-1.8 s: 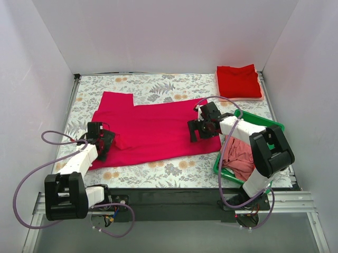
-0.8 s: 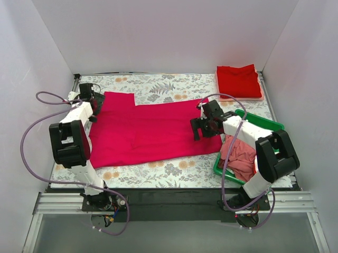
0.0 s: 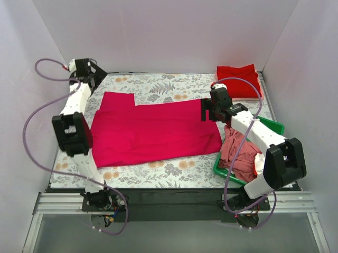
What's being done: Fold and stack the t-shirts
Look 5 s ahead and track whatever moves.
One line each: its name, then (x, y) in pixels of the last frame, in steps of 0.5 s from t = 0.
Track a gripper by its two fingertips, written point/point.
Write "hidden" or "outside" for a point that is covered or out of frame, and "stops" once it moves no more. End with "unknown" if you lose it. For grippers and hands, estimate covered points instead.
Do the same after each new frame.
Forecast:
robot's left gripper: (93, 90)/(104, 76) (97, 94)/(110, 86) (101, 95)/(110, 92) (105, 96)/(110, 95) (108, 97)/(109, 96) (109, 101)/(110, 101) (109, 101)/(110, 101) (109, 102)/(110, 102) (109, 103)/(110, 102) (108, 100)/(109, 100) (108, 115)/(109, 114)
robot's right gripper: (204, 117)/(221, 116) (205, 118)/(222, 117) (206, 118)/(223, 117) (205, 119)/(223, 117) (204, 117)/(221, 115) (196, 92)/(212, 94) (199, 96)/(213, 97) (203, 100)/(213, 100) (208, 100)/(208, 100) (206, 103)/(206, 103) (208, 110)/(208, 110)

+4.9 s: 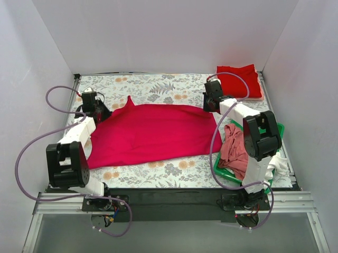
magenta t-shirt: (151, 134) (152, 139) (153, 140) stops
robot's left gripper: (109, 113)/(110, 113) (102, 122)/(103, 121) (98, 129)/(98, 128) (94, 129)/(95, 128) (95, 148)/(96, 141) (97, 144)/(100, 127) (110, 143)/(115, 127) (107, 141)/(113, 125) (106, 143)/(112, 127) (105, 145)/(111, 128) (104, 140)/(110, 124)
robot's right gripper: (208, 108)/(208, 108) (212, 114)/(212, 114) (213, 112)/(213, 112) (214, 114)/(214, 114) (211, 122)/(219, 122) (181, 121)/(194, 116) (127, 139)/(135, 129) (119, 141)/(127, 133) (117, 150)/(124, 141) (129, 171)/(133, 159) (161, 139)/(174, 134)

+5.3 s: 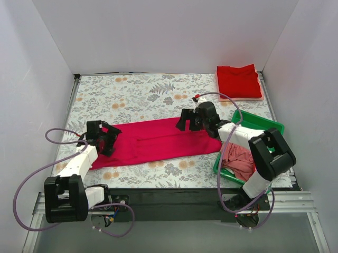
magenta t-shirt: (154, 142) (156, 137) (156, 135) (159, 135) stops
robot's left gripper: (114, 148)/(120, 132) (113, 146)/(120, 130) (135, 99)/(143, 87) (153, 94)/(162, 82) (154, 93)/(164, 82) (161, 118)/(176, 112) (146, 170)/(163, 162) (134, 187)/(147, 181) (140, 185)/(142, 184) (140, 187)/(141, 187) (143, 185)/(144, 185)
robot's right gripper: (176, 126)/(190, 125) (178, 130)/(192, 129) (162, 163)/(174, 157) (155, 176)/(166, 168) (160, 167)/(174, 158) (180, 160)/(195, 155) (181, 170)/(195, 164) (181, 175)/(195, 169) (181, 182)/(193, 177) (180, 184)/(187, 181) (182, 183)/(182, 183)

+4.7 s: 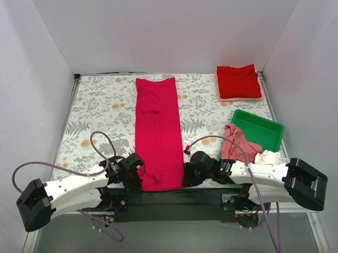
magenta t-shirt: (159, 135) (159, 131) (158, 126) (158, 119) (157, 115) stops
robot's left gripper: (140, 188)/(141, 187) (144, 182)/(145, 181) (147, 156)/(148, 156) (144, 128)/(145, 127) (142, 118)/(142, 117) (142, 115)/(143, 115) (141, 118)/(143, 116) (135, 118)/(148, 108) (132, 140)/(144, 128) (132, 148)/(139, 141) (136, 146)/(136, 145)
robot's right gripper: (182, 184)/(185, 183) (182, 180)/(182, 180) (176, 155)/(176, 155) (176, 131)/(176, 131) (174, 118)/(174, 118) (174, 113)/(174, 113) (174, 113)/(174, 113) (169, 111)/(182, 109) (175, 130)/(189, 129) (175, 138)/(188, 139) (175, 140)/(187, 140)

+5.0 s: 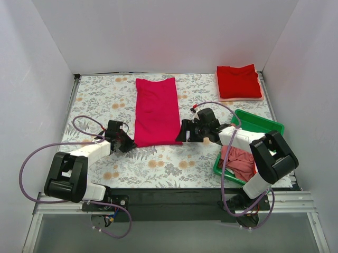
magenta t-shirt: (157, 113) (157, 113) (157, 116) (162, 128) (167, 140) (168, 141) (167, 140) (167, 142) (168, 141) (167, 136) (167, 135)
robot's left gripper: (136, 146)/(136, 145) (136, 146)/(136, 145) (135, 148)/(136, 148) (140, 162)/(140, 162) (140, 175)/(140, 174) (140, 173)/(141, 173) (138, 160)/(138, 159) (135, 161)/(136, 160) (139, 147)/(139, 147) (138, 134)/(139, 133) (140, 122)/(141, 121)
robot's right gripper: (176, 140)/(187, 140) (176, 143)/(182, 143) (178, 144)/(178, 144) (181, 163)/(181, 163) (187, 178)/(187, 178) (187, 179)/(187, 179) (186, 173)/(186, 173) (189, 175)/(189, 175) (191, 157)/(191, 157) (191, 142)/(191, 142) (191, 133)/(191, 133)

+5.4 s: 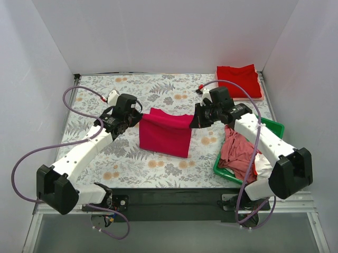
magenta t-shirt: (166, 133) (166, 132) (167, 130) (167, 129) (167, 129) (167, 129) (167, 129) (167, 129) (165, 128) stops
robot's left gripper: (139, 115)/(140, 114) (142, 109)/(143, 108) (147, 108)/(147, 107) (144, 111)/(151, 106) (132, 115)/(146, 104) (118, 136)/(130, 122) (119, 147)/(130, 134) (124, 149)/(136, 136) (130, 150)/(141, 139) stops
robot's right gripper: (190, 126)/(190, 126) (190, 122)/(190, 122) (191, 120)/(191, 120) (189, 116)/(195, 117) (194, 112)/(207, 111) (199, 121)/(213, 121) (193, 130)/(205, 131) (183, 133)/(194, 134) (178, 130)/(185, 131) (179, 129)/(181, 129) (189, 123)/(189, 123)

